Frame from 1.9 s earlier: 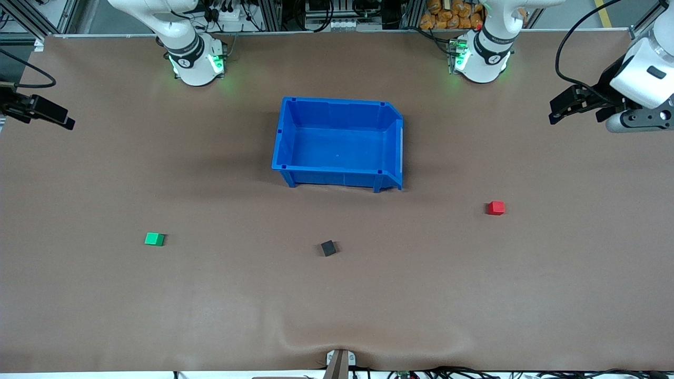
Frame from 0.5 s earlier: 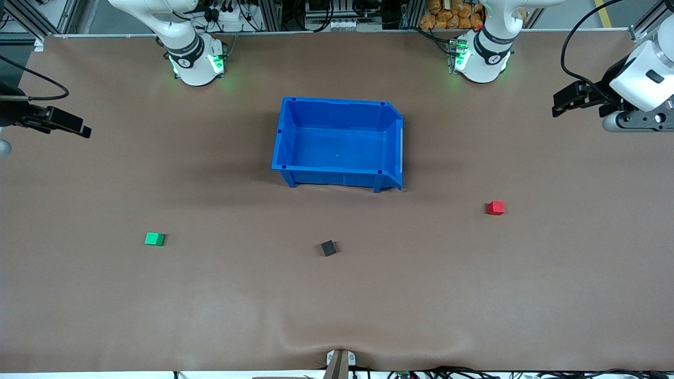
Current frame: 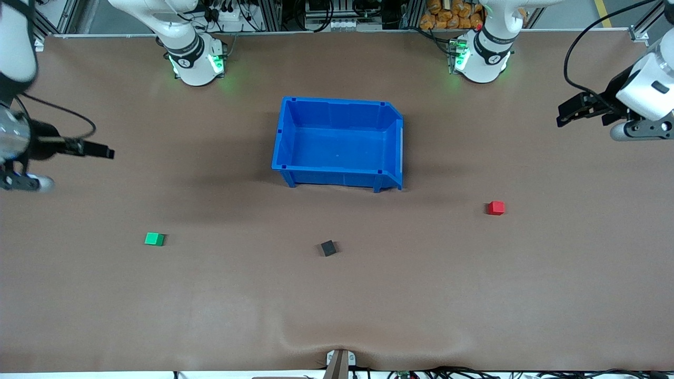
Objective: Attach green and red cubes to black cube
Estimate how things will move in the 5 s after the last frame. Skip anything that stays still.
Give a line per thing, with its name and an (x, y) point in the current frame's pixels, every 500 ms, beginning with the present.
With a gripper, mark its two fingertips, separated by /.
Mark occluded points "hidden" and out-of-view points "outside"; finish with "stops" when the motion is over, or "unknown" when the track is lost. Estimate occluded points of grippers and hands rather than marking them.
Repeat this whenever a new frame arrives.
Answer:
green cube: (155, 239) (155, 239) (155, 239) (155, 239) (155, 239) (155, 241) (158, 249) (176, 256) (210, 251) (249, 252) (282, 249)
robot's left gripper: (562, 127)/(606, 125) (541, 147)/(580, 144) (528, 162)/(564, 159) (517, 182)/(551, 179) (510, 200)/(543, 199) (499, 208)/(526, 208) (498, 214)/(522, 213) (494, 215)/(516, 215) (493, 215)/(514, 215) stops
robot's right gripper: (80, 151)/(113, 155) (111, 201)/(141, 205) (135, 231)/(162, 233) (139, 235)/(165, 237) (143, 235)/(168, 236) (152, 235)/(164, 235) (153, 248)/(164, 242) (169, 258)/(178, 247) (220, 248)/(226, 236) (252, 256)/(256, 244) (293, 257)/(296, 245)

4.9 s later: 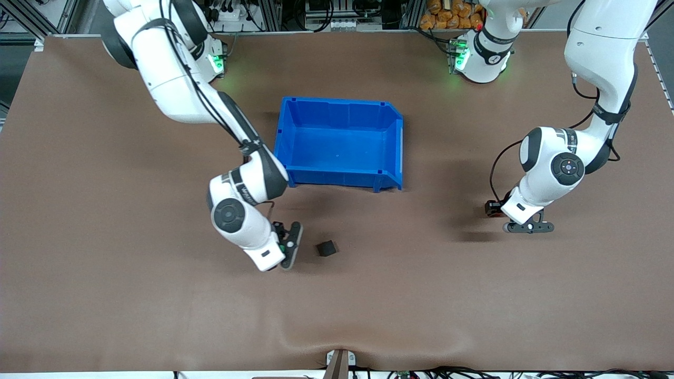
green cube: (282, 249) hidden hidden hidden (317, 247) stops
red cube: (496, 208) (496, 208) (497, 210) (497, 212) (493, 217) (475, 218) (455, 227) (426, 239) (395, 251) (366, 247) (350, 244)
robot's left gripper: (492, 216)/(509, 216) (491, 216)/(508, 216) (493, 216)/(505, 216) (497, 221)/(508, 220) (493, 227)/(505, 224) (477, 227)/(488, 221) (461, 235)/(469, 227) (432, 250)/(437, 239) (399, 258)/(402, 246) (370, 256)/(372, 244) (354, 250)/(356, 239)
robot's right gripper: (283, 258)/(286, 246) (304, 256)/(307, 244) (310, 256)/(313, 244) (311, 257)/(314, 246) (316, 254)/(318, 243) (318, 257)/(325, 231) (294, 254)/(307, 226) (211, 264)/(238, 236) (71, 237)/(114, 215) (19, 181)/(62, 167) (44, 145)/(82, 142)

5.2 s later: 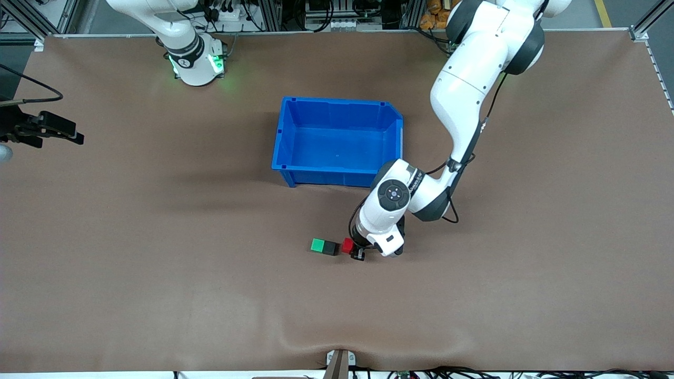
red cube: (348, 245) (345, 251) (344, 250) (342, 248) (340, 246) (340, 241) (341, 232) stops
black cube: (330, 248) (330, 248) (330, 248) (329, 248) (329, 244) (329, 240) (330, 235) stops
robot's left gripper: (354, 253)/(355, 242) (352, 258)/(353, 246) (350, 256)/(352, 244) (347, 253)/(349, 241) (345, 250)/(347, 239) (347, 245)/(347, 233) (351, 238)/(351, 218) (363, 248)/(365, 220) (401, 250)/(410, 218) (479, 231)/(492, 195) (516, 191)/(538, 158)
robot's right gripper: (44, 143)/(82, 140) (37, 142)/(76, 140) (22, 131)/(63, 130) (23, 134)/(62, 140) (22, 135)/(59, 141) (24, 136)/(61, 141) (25, 138)/(63, 143) (22, 139)/(60, 144) (25, 140)/(62, 145) stops

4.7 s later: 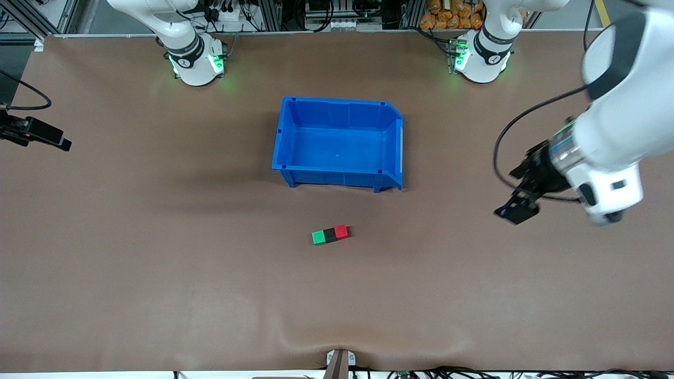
robot's left gripper: (502, 214)/(517, 177) (530, 188)/(558, 161) (539, 177)/(579, 165) (541, 140)/(583, 131) (534, 126)/(577, 119) (537, 128)/(581, 120) (560, 132)/(602, 121) (574, 134)/(614, 124) (569, 127)/(612, 118) (573, 126)/(619, 122) (569, 129)/(614, 125)

